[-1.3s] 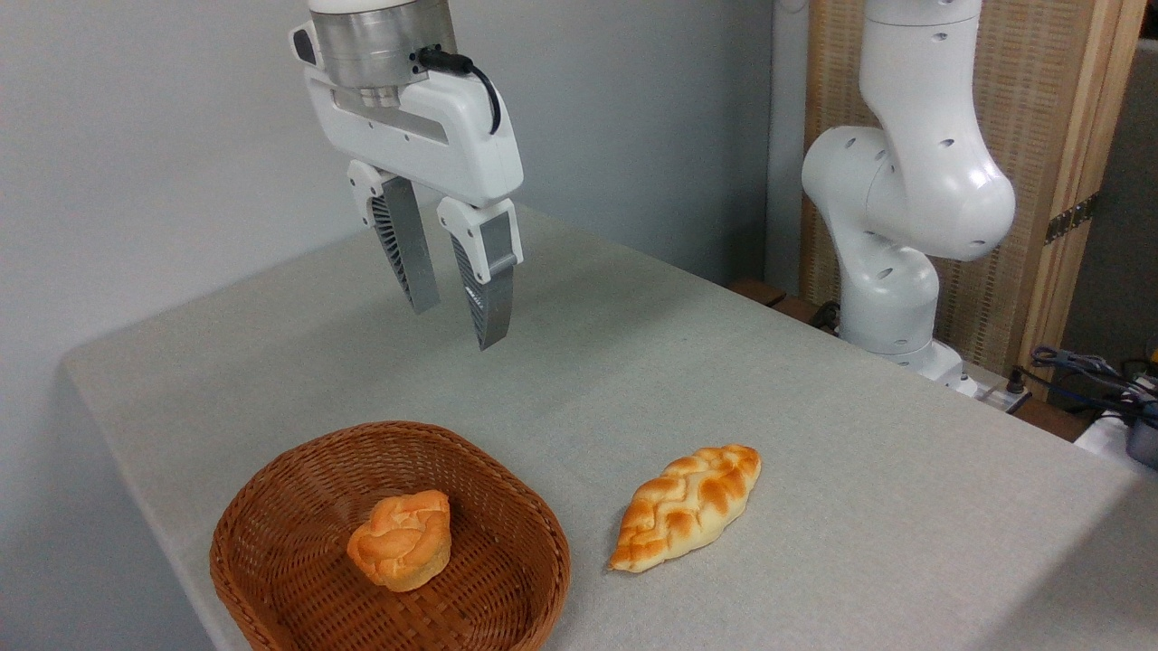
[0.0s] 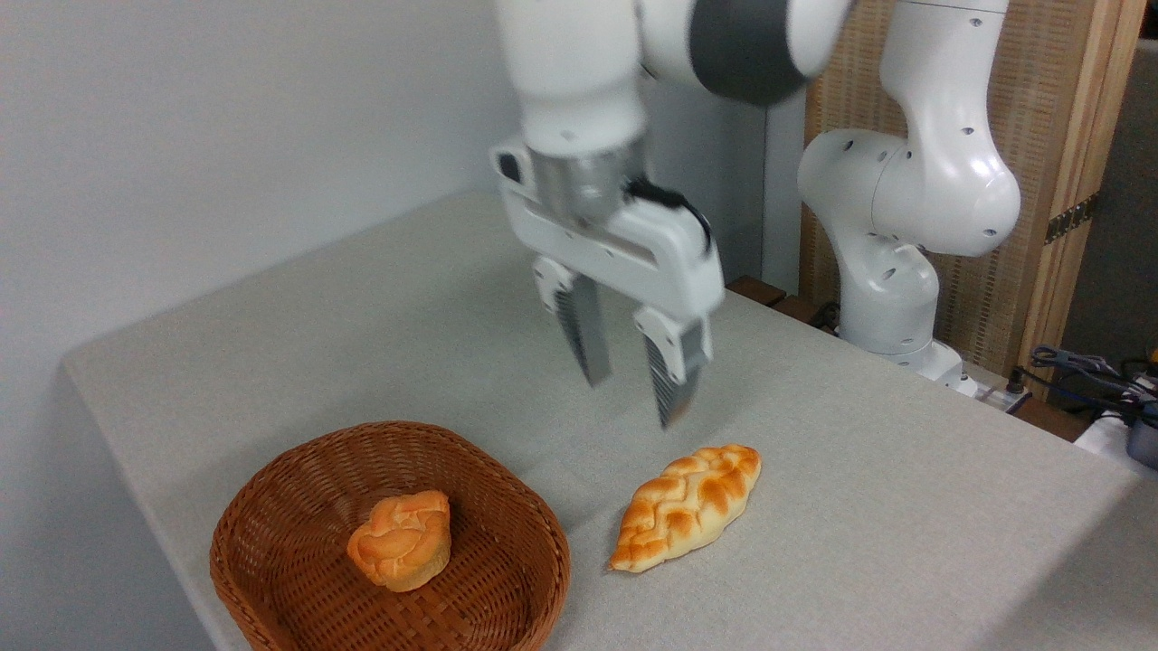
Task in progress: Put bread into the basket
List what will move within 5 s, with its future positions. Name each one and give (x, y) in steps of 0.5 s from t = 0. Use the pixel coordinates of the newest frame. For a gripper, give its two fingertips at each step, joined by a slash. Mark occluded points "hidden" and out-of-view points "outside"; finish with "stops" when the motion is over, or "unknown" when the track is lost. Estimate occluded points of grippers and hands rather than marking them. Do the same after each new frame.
long braided bread: (686, 506) (687, 507) (687, 508) (666, 486) (556, 455) (419, 488) (390, 499) (388, 501) (441, 595) stops
robot gripper: (599, 380)/(671, 421) (635, 423)/(695, 463) (671, 467)/(720, 504) (666, 464)/(702, 494) (565, 426)/(598, 452) (431, 458)/(462, 490) (403, 473)/(435, 508) (399, 469)/(439, 516) (394, 456)/(447, 521) (396, 311)/(461, 369) (445, 280)/(505, 331)

